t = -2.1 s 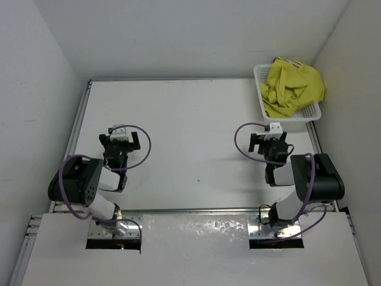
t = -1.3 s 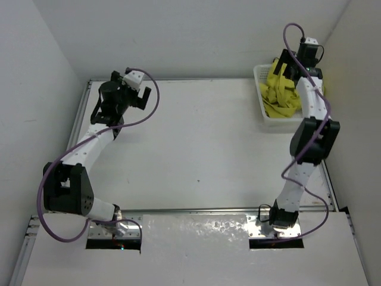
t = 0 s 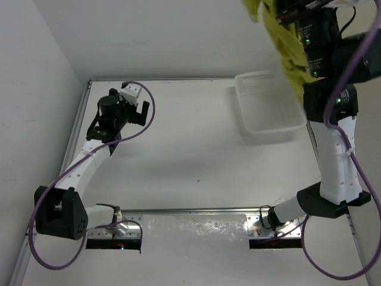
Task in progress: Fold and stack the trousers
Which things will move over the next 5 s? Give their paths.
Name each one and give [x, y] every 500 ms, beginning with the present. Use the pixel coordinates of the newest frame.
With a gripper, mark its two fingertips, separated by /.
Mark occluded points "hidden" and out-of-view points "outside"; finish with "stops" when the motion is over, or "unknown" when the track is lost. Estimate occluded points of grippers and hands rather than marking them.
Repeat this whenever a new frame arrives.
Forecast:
yellow trousers: [295, 41] [218, 115] [219, 161] stops
white plastic basket: [270, 103] [231, 117] [231, 117] [231, 117] [242, 109] [265, 93] [268, 93] [273, 93] [283, 92] [290, 92] [292, 92]
robot's left gripper: [126, 101]/[146, 109] [110, 103]/[133, 106] [124, 110]/[146, 118] [146, 137]/[160, 151] [144, 142]/[157, 156] [143, 138]/[157, 151] [145, 134]/[158, 148] [144, 136]/[158, 149] [145, 136]/[159, 149] [145, 135]/[159, 148] [145, 134]/[159, 146]
robot's right gripper: outside [162, 48]/[162, 48] [158, 105]/[175, 96] [255, 120]/[275, 122] [270, 113]/[270, 113] [292, 95]/[307, 94] [251, 60]/[252, 60] [232, 93]/[232, 93] [248, 97]/[248, 97] [256, 94]/[258, 94] [257, 128]/[277, 132]

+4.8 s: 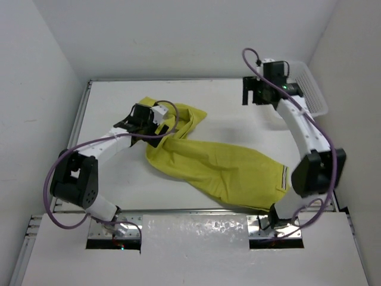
yellow trousers: [219, 161] [219, 161] [195, 145] [171, 106] [176, 138] [175, 144] [174, 144] [174, 144] [179, 141] stops
robot's left gripper: [141, 128]/[157, 139] [153, 143]/[153, 143] [116, 119]/[116, 119] [106, 73]/[106, 73] [111, 174]/[121, 178] [80, 122]/[96, 122] [98, 114]/[115, 114] [117, 127]/[118, 127] [96, 102]/[96, 102] [90, 93]/[90, 93] [95, 117]/[95, 117]
robot's right gripper: [246, 100]/[266, 99] [246, 164]/[264, 169] [232, 131]/[232, 131] [245, 78]/[245, 78] [255, 167]/[270, 174] [269, 141]/[285, 156] [260, 146]/[276, 160] [259, 155]/[267, 162] [264, 139]/[264, 139] [260, 113]/[274, 121] [262, 153]/[277, 168]

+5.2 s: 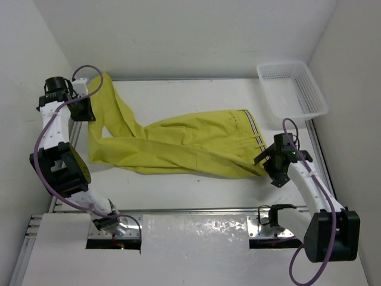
yellow trousers: [177, 141] [177, 130] [194, 108] [219, 112] [217, 120] [215, 120] [212, 119] [211, 119] [211, 119] [205, 122] [200, 130]
robot's left gripper: [95, 118]/[95, 118] [83, 112]/[83, 112] [7, 43]/[7, 43] outside [79, 65]/[79, 65] [96, 77]/[112, 75] [117, 112]/[124, 112] [133, 116]/[143, 116] [141, 113]/[141, 113] [115, 126]/[115, 126] [66, 132]/[66, 132]
robot's right gripper: [257, 164]/[270, 181] [271, 156]/[271, 156] [328, 86]/[328, 86] [340, 65]/[340, 65] [277, 74]/[277, 74] [270, 56]/[290, 65] [285, 100]/[298, 104] [276, 139]/[290, 149] [268, 137]/[280, 147] [278, 139]/[278, 139] [286, 139]/[286, 139]

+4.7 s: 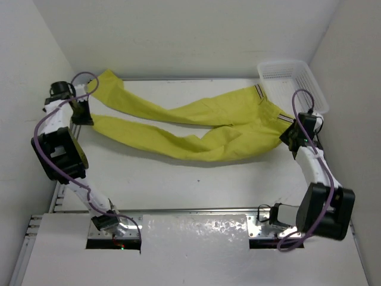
yellow trousers: [201, 125] [199, 134] [200, 131] [202, 133] [202, 152] [201, 160] [201, 160] [200, 158] [198, 153] [195, 149] [194, 147]
robot's left gripper: [92, 124]/[92, 124] [72, 151]/[72, 151] [70, 156]/[70, 156] [70, 142]/[70, 142] [71, 188]/[75, 188] [45, 168]/[55, 168] [71, 171]/[81, 172] [89, 184]/[96, 185] [86, 164]/[93, 166] [82, 141]/[92, 143] [71, 169]/[82, 168]
robot's right gripper: [285, 136]/[285, 136] [285, 159]/[285, 159] [290, 160]/[290, 160] [297, 146]/[297, 146] [292, 194]/[292, 194] [299, 186]/[300, 187] [304, 152]/[315, 163] [243, 154]/[245, 155] [235, 132]/[237, 133] [237, 109]/[246, 111] [209, 180]/[212, 173]

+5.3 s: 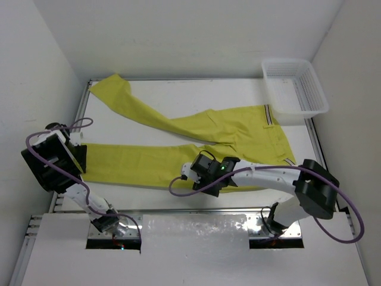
yellow trousers: [194, 147] [194, 147] [194, 147] [194, 148] [194, 148] [194, 151] [195, 155] [195, 156] [197, 155] [199, 157] [199, 160]
robot's left gripper: [74, 173]/[85, 172] [73, 173]/[84, 172] [73, 173]/[84, 172] [72, 172]/[83, 171] [72, 169]/[83, 169] [72, 170]/[83, 169] [71, 170]/[82, 170] [72, 171]/[83, 170] [77, 179]/[88, 179] [83, 187]/[94, 186] [88, 90]/[100, 92]
robot's right gripper: [210, 191]/[213, 181] [214, 184]/[214, 182] [214, 195]/[214, 195] [215, 198]/[218, 184] [217, 193]/[219, 183] [216, 193]/[216, 193] [219, 213]/[219, 200] [245, 155]/[245, 155] [269, 175]/[269, 175] [291, 185]/[291, 185] [309, 160]/[311, 163]

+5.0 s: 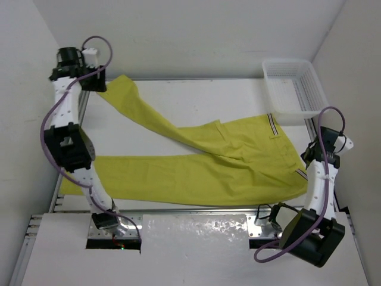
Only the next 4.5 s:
yellow trousers: [199, 160] [199, 162] [198, 165] [198, 166] [195, 168] [194, 172] stops
robot's left gripper: [93, 87]/[105, 89] [119, 105]/[129, 106] [111, 127]/[119, 127] [103, 126]/[113, 127] [78, 108]/[95, 102] [92, 112]/[92, 112] [83, 112]/[97, 108] [89, 115]/[97, 114] [86, 110]/[98, 106] [90, 111]/[103, 105]
robot's right gripper: [308, 159]/[311, 162] [301, 151]/[304, 153] [268, 115]/[273, 117] [249, 124]/[256, 126] [247, 134]/[253, 135] [245, 126]/[257, 128] [252, 127]/[265, 130] [257, 130]/[257, 130] [258, 125]/[258, 125] [261, 124]/[261, 124]

